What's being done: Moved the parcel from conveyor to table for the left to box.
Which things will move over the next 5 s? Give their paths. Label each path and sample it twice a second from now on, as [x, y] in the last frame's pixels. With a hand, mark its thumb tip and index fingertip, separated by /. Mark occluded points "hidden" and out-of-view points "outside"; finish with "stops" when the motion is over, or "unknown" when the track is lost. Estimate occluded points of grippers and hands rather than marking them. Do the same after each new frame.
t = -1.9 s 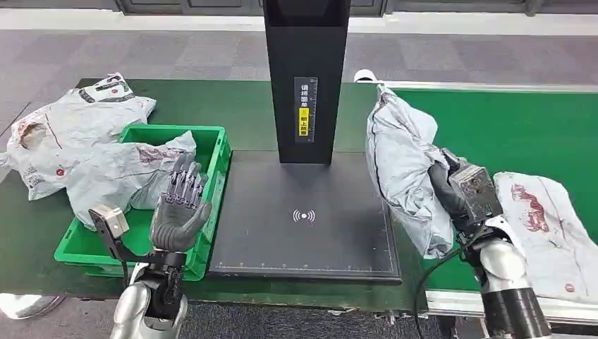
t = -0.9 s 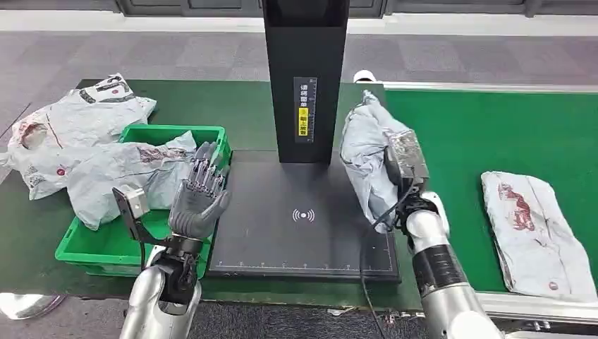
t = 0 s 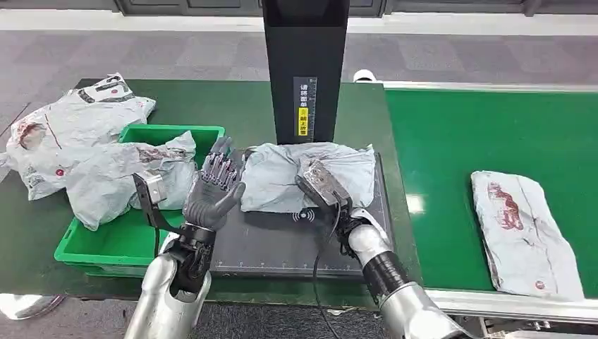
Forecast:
crumpled light grey parcel: [307, 177] [285, 177] [284, 186] [284, 191] [284, 191] [284, 191] [284, 191] [282, 192] [275, 198] [255, 186] [163, 124]
white parcel with red print: [523, 233] [517, 233] [510, 233] [504, 232] [497, 232] [491, 231] [485, 231] [479, 231] [473, 231] [467, 231] [461, 231]
left robot hand: [243, 184]/[229, 139] [243, 185]/[231, 140] [228, 194]/[213, 151] [232, 203]/[197, 175] [271, 206]/[245, 154] [316, 208]/[328, 170] [321, 213]/[337, 183] [316, 218]/[327, 193] [310, 218]/[319, 198] [286, 197]/[290, 178] [177, 125]/[164, 105]
right robot hand: [300, 181]/[307, 163] [284, 176]/[285, 163] [386, 205]/[387, 152] [451, 232]/[484, 159] [434, 235]/[488, 161] [404, 222]/[446, 153] [397, 217]/[434, 150] [397, 214]/[433, 150] [402, 213]/[439, 151] [406, 214]/[443, 155] [411, 223]/[449, 167]

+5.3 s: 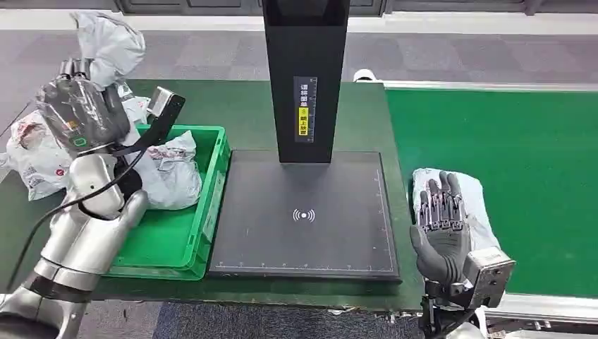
crumpled light grey parcel: [108, 86] [21, 95] [65, 176] [82, 177] [95, 182] [103, 184] stops
white parcel with red print: [458, 230] [452, 230] [446, 230] [441, 229] stops
left robot hand: [111, 82]/[88, 62] [46, 92]/[24, 81] [129, 141]/[118, 119] [165, 138]/[151, 115] [194, 137]/[173, 100] [208, 133]/[184, 89] [197, 145]/[167, 104] [206, 178]/[167, 149] [234, 194]/[201, 172] [240, 196]/[210, 166] [243, 203]/[214, 170]
right robot hand: [414, 228]/[453, 174] [401, 218]/[435, 164] [396, 215]/[428, 162] [394, 224]/[423, 170] [394, 228]/[424, 177] [394, 231]/[424, 181] [384, 230]/[416, 180] [369, 226]/[405, 182] [378, 219]/[414, 180] [409, 213]/[437, 175] [431, 229]/[457, 192]

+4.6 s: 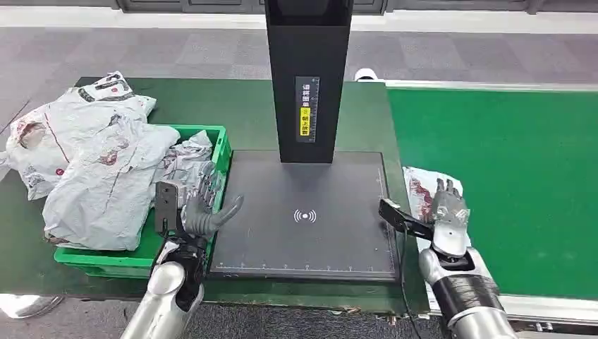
white parcel with red print: [437, 228] [437, 228] [437, 228] [437, 228] [429, 229] [429, 231] [434, 202] [434, 189] [417, 183] [363, 186] [344, 189]
left robot hand: [242, 197]/[213, 167] [243, 205]/[214, 171] [246, 204]/[218, 171] [246, 205]/[218, 174] [244, 206]/[215, 174] [242, 207]/[212, 174] [235, 214]/[208, 182] [233, 217]/[204, 186] [234, 215]/[205, 186] [246, 205]/[216, 174] [251, 200]/[221, 169]
right robot hand: [415, 215]/[440, 179] [435, 232]/[461, 196] [424, 239]/[444, 206] [423, 243]/[441, 216] [419, 242]/[432, 222] [418, 242]/[429, 225] [419, 214]/[430, 198] [444, 199]/[459, 184] [450, 187]/[467, 174] [386, 178]/[395, 161] [361, 178]/[370, 156]

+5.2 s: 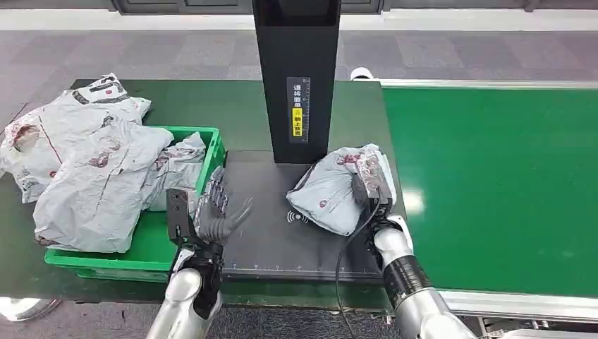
white parcel with red print: [341, 188] [322, 183] [304, 178] [303, 187] [302, 196] [301, 205] [301, 204] [301, 204] [293, 196] [288, 192] [288, 192]
left robot hand: [251, 199]/[221, 168] [250, 200]/[218, 167] [249, 201]/[215, 167] [249, 207]/[209, 178] [249, 212]/[203, 189] [249, 217]/[197, 199] [289, 225]/[266, 206] [330, 234]/[335, 212] [329, 210]/[341, 186] [312, 184]/[321, 159] [305, 180]/[314, 154]
right robot hand: [356, 179]/[366, 155] [316, 185]/[329, 150] [277, 191]/[292, 145] [325, 204]/[354, 149] [374, 218]/[417, 153] [423, 231]/[479, 157] [431, 223]/[481, 159] [438, 215]/[482, 161] [437, 213]/[479, 163] [431, 212]/[471, 162] [421, 211]/[457, 158]

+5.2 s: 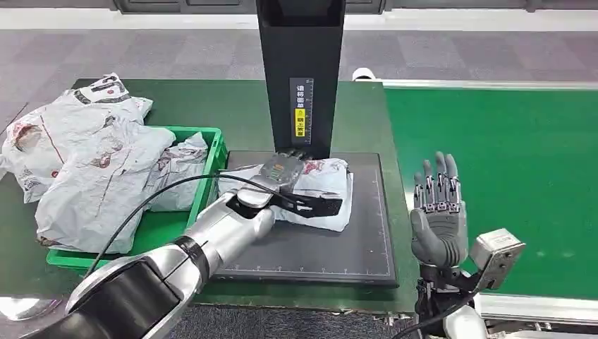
white parcel with red print: [288, 192] [288, 199] [284, 203] [278, 194] [265, 155] [215, 102] [187, 123] [160, 145] [142, 159] [134, 158] [124, 155]
left robot hand: [303, 181]/[311, 155] [301, 203]/[312, 182] [298, 208]/[310, 188] [292, 197]/[300, 176] [272, 159]/[275, 135] [221, 110]/[211, 82] [208, 128]/[199, 101] [195, 146]/[187, 120] [187, 157]/[178, 132] [174, 149]/[153, 119] [154, 136]/[119, 96]
right robot hand: [416, 211]/[450, 155] [408, 209]/[439, 153] [406, 211]/[436, 155] [411, 219]/[442, 162] [423, 234]/[457, 176] [434, 242]/[473, 186] [434, 245]/[471, 188] [434, 248]/[470, 191] [432, 249]/[466, 191] [428, 244]/[461, 189] [426, 240]/[459, 188]

